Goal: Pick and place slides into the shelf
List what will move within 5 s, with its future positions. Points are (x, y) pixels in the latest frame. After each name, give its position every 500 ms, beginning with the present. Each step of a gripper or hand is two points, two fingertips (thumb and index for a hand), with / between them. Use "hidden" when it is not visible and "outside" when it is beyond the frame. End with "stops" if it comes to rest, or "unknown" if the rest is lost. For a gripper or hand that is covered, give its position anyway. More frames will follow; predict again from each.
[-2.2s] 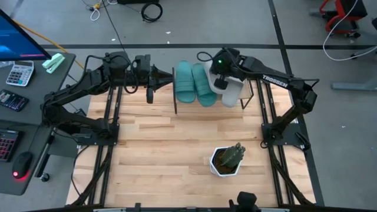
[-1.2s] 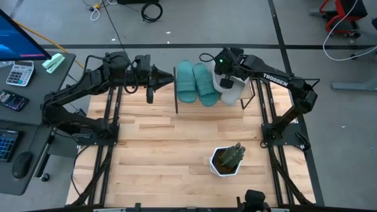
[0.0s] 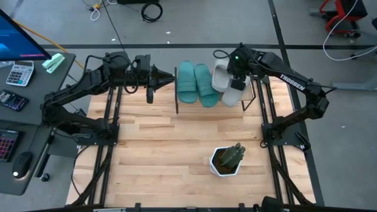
teal slide: (187, 82) (187, 82) (187, 82) (187, 82) (187, 82) (187, 82) (187, 84) (186, 87) (186, 90) (186, 92) (186, 95)
robot's left gripper: (172, 76)/(173, 81) (172, 76)/(173, 81) (172, 77)/(173, 81) (169, 81)/(169, 86) (160, 79)/(160, 84) stops
robot's right gripper: (235, 73)/(237, 67) (221, 82)/(222, 74) (200, 102)/(198, 95) (194, 108)/(191, 101) (192, 106)/(189, 99) (192, 102)/(192, 101) (193, 103)/(193, 103) (192, 104)/(192, 104) (194, 99)/(194, 99) (196, 102)/(196, 102) (196, 109)/(196, 108)

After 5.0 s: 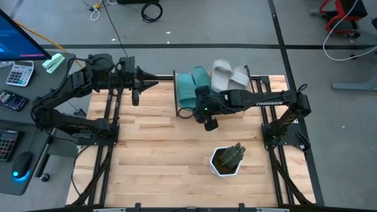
robot's right gripper: (196, 109)/(196, 108) (194, 112)/(194, 112) (194, 116)/(193, 114) (201, 111)/(199, 104) (207, 113)/(205, 106) (211, 111)/(209, 104) (209, 106)/(209, 104) (211, 105)/(211, 104) (209, 107)/(209, 105) (209, 111)/(209, 109) (209, 115)/(208, 112)

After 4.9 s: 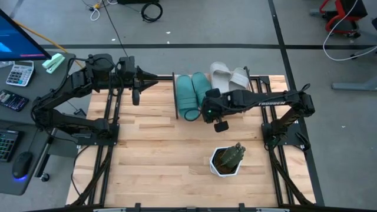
robot's right gripper: (209, 114)/(208, 112) (211, 117)/(209, 108) (208, 97)/(208, 88) (221, 83)/(221, 83) (234, 81)/(234, 77) (237, 87)/(238, 79) (238, 84)/(239, 78) (239, 81)/(239, 81) (241, 79)/(242, 78) (239, 77)/(241, 73) (235, 69)/(239, 63)

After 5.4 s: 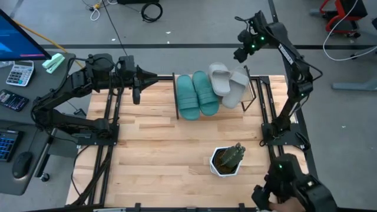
human hand: (270, 206)/(277, 195) (272, 206)/(278, 195) (271, 206)/(278, 195) (270, 206)/(277, 194) (272, 205)/(278, 194) (272, 203)/(277, 193) (272, 201)/(276, 193) (269, 200)/(273, 192) (265, 198)/(269, 191) (263, 195)/(266, 189) (263, 191)/(266, 185)
robot's right gripper: (234, 58)/(239, 54) (237, 64)/(242, 59) (237, 65)/(241, 61) (235, 69)/(239, 66) (236, 69)/(240, 66) (236, 70)/(239, 67) (237, 69)/(238, 68) (235, 68)/(236, 68) (230, 66)/(230, 66) (230, 65)/(230, 65) (228, 59)/(228, 59)

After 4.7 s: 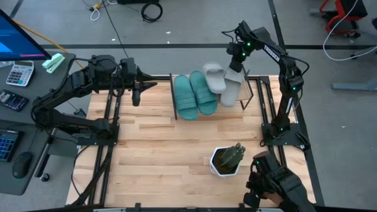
robot's right gripper: (230, 65)/(230, 65) (230, 57)/(230, 57) (232, 58)/(233, 54) (233, 65)/(234, 60) (238, 82)/(239, 77) (236, 80)/(237, 74) (233, 77)/(234, 71) (236, 74)/(236, 73) (240, 72)/(240, 71) (242, 75)/(242, 70) (237, 74)/(237, 67)

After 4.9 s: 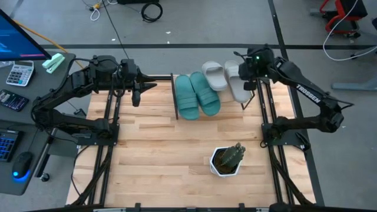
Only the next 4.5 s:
white slide: (215, 76) (215, 76) (215, 76) (216, 76) (219, 77) (220, 78) (219, 82) (219, 85) stops
robot's right gripper: (240, 71)/(241, 65) (230, 90)/(228, 80) (223, 92)/(220, 82) (221, 86)/(220, 84) (224, 86)/(224, 84) (227, 92)/(226, 90) (225, 98)/(224, 94) (227, 106)/(223, 98) (230, 95)/(229, 86) (234, 85)/(234, 77)

